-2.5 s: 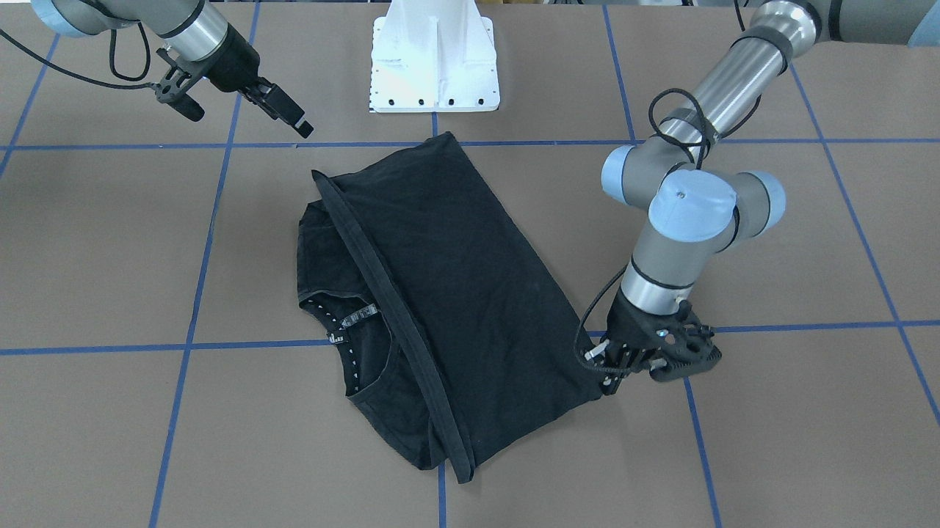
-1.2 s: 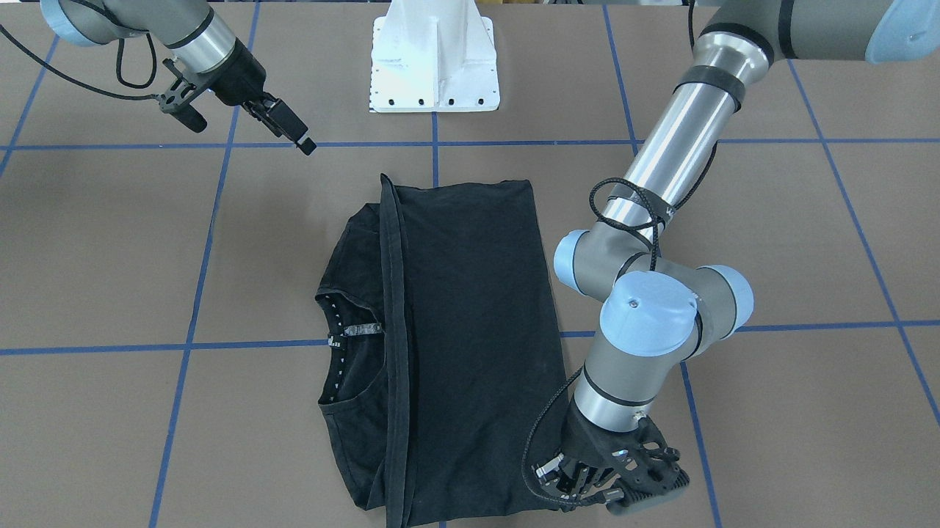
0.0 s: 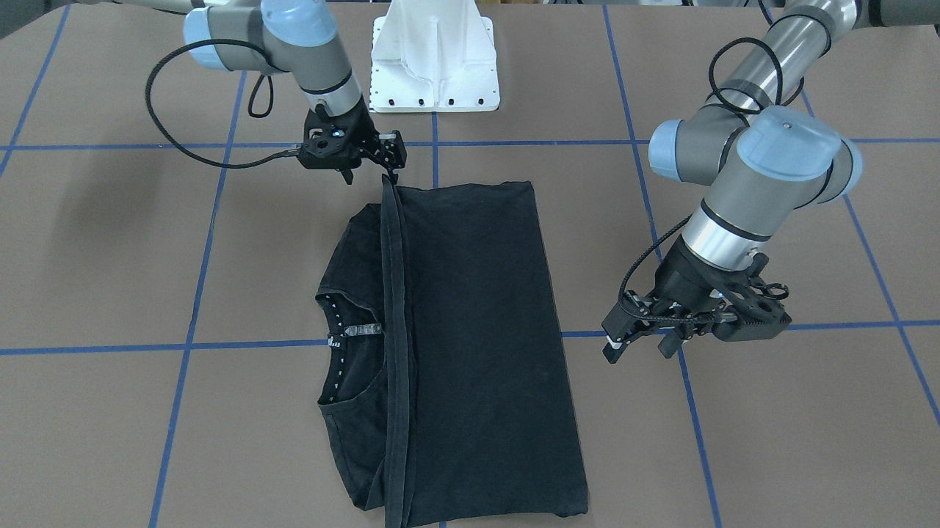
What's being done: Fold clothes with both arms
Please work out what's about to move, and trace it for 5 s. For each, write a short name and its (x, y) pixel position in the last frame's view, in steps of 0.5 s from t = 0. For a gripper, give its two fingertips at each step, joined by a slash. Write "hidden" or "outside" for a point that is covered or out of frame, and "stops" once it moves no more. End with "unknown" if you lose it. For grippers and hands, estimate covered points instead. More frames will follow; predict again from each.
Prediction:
black T-shirt: (449, 356) (449, 356) (449, 356) (444, 348) (433, 332) (429, 326) stops
robot's right gripper: (395, 181)/(352, 182) (410, 183)/(372, 189) (391, 192)/(389, 192) (374, 190)/(374, 190) (345, 164)/(344, 164) (358, 160)/(330, 161) (370, 170)/(328, 158) (369, 193)/(337, 176) (364, 204)/(335, 188) (361, 207)/(335, 192) (353, 204)/(347, 201)

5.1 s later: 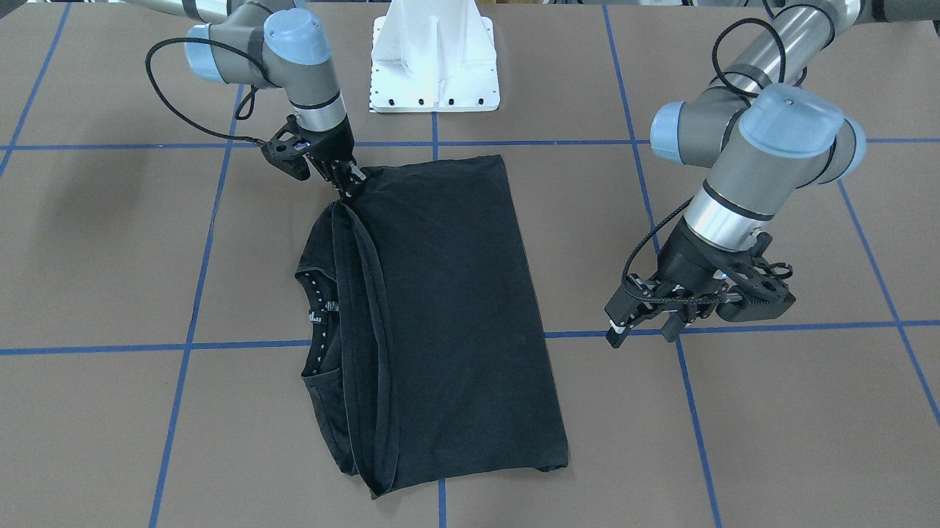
black T-shirt: (429, 326) (429, 325) (428, 323) (426, 319) (424, 318) (423, 316) (422, 314) (414, 295) (403, 267) (401, 292) (401, 326)
robot's left gripper: (663, 340)/(612, 344) (664, 334)/(613, 338) (600, 256)/(560, 262) (530, 185)/(499, 193) (512, 154)/(486, 164) (506, 155)/(486, 163) (495, 160)/(495, 160) (492, 134)/(492, 134) (490, 108)/(490, 108) (506, 192)/(506, 192) (529, 293)/(529, 293)
robot's right gripper: (351, 203)/(349, 202) (352, 202)/(350, 201) (353, 191)/(351, 190) (348, 182)/(347, 181) (347, 180)/(346, 179) (347, 179)/(346, 178) (347, 179)/(346, 178) (337, 155)/(335, 155) (325, 128)/(324, 127) (314, 190)/(312, 189) (318, 304)/(316, 303)

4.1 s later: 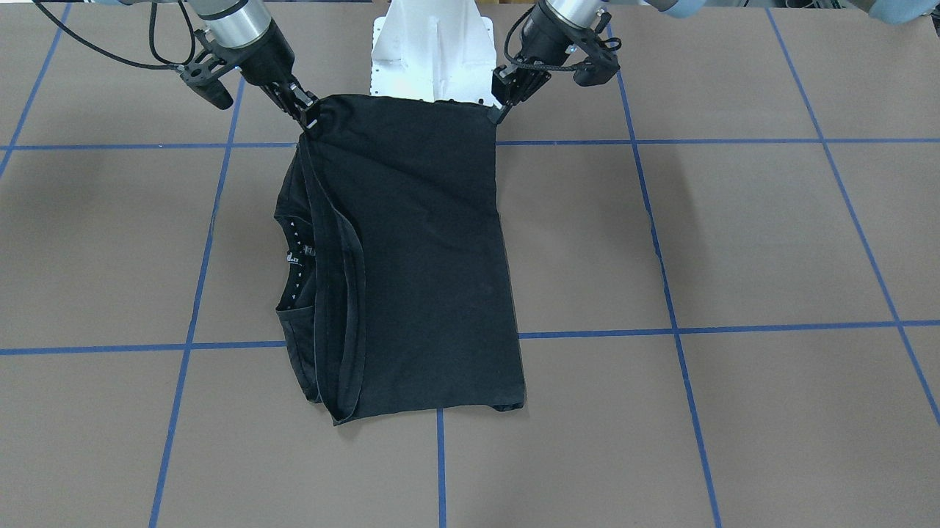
black T-shirt: (399, 260) (402, 303) (400, 331) (398, 340) (398, 340) (398, 340) (398, 340) (397, 344) (394, 352) stops
robot's left gripper: (492, 123)/(492, 123) (514, 219)/(514, 219) (536, 324)/(535, 324) (587, 396)/(551, 418) (597, 397)/(554, 422) (630, 401)/(582, 421) (649, 396)/(601, 415) (652, 393)/(604, 413) (654, 384)/(605, 405) (657, 384)/(608, 405) (669, 385)/(619, 405)
robot's right gripper: (319, 136)/(317, 135) (313, 217)/(312, 216) (321, 337)/(319, 336) (338, 408)/(311, 384) (370, 399)/(322, 365) (424, 337)/(404, 326) (415, 339)/(415, 339) (385, 392)/(385, 392) (382, 457)/(382, 457) (448, 434)/(448, 434) (472, 362)/(472, 362)

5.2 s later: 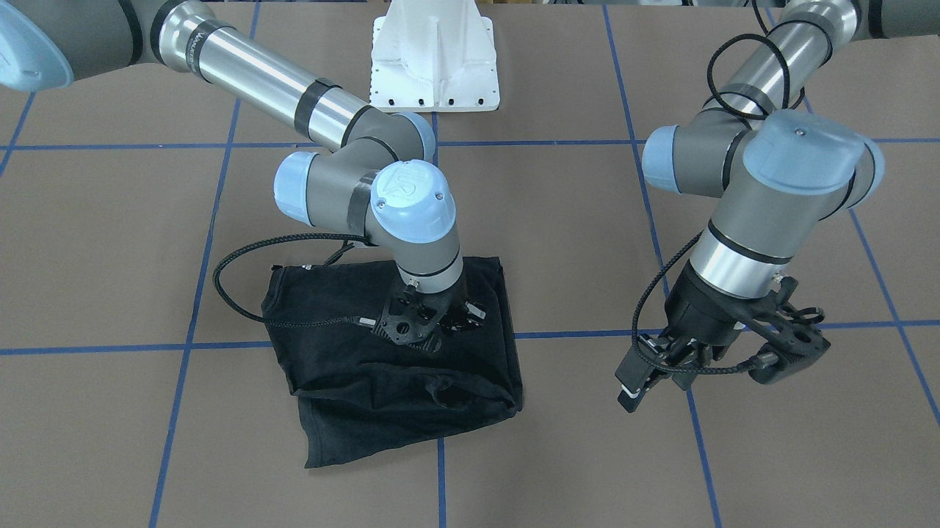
robot's left gripper: (676, 387)/(625, 407) (679, 388)/(628, 407) (680, 388)/(629, 407) (696, 382)/(644, 398) (807, 350)/(746, 347) outside/(884, 306) outside outside outside outside/(937, 225) outside/(936, 225)
robot's right gripper: (453, 333)/(453, 333) (446, 361)/(446, 361) (461, 422)/(461, 422) (481, 435)/(481, 435) (373, 437)/(373, 437) (73, 341)/(69, 341) outside outside outside outside outside

